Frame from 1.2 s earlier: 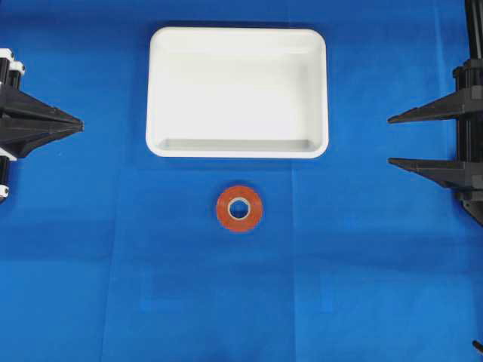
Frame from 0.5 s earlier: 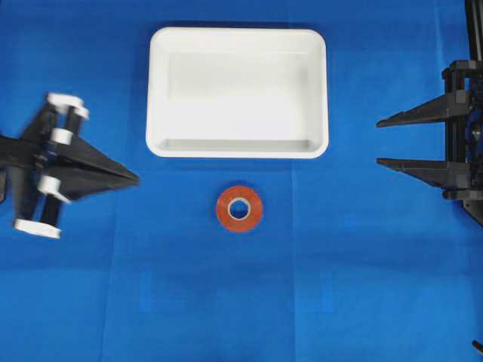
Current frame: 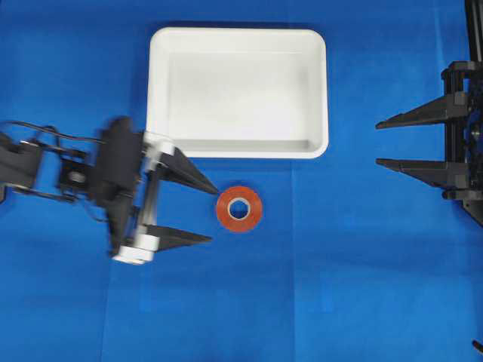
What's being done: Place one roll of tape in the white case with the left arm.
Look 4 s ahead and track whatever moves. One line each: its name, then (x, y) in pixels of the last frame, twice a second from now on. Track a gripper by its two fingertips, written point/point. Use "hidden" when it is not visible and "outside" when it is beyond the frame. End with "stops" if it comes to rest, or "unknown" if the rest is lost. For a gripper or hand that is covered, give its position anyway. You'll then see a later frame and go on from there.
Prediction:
red tape roll: (239, 209) (239, 209) (239, 209) (233, 177) (229, 120) (228, 103) stops
left gripper: (218, 192)/(212, 239) (226, 190)/(221, 234) (234, 189)/(230, 229) (231, 158)/(231, 196) (225, 100)/(230, 139) (221, 80)/(231, 125) (207, 82)/(217, 135) (177, 100)/(180, 150) (146, 118)/(143, 165)
right gripper: (375, 126)/(376, 161) (374, 127)/(375, 161) (373, 128)/(374, 161) (371, 130)/(371, 162) stops

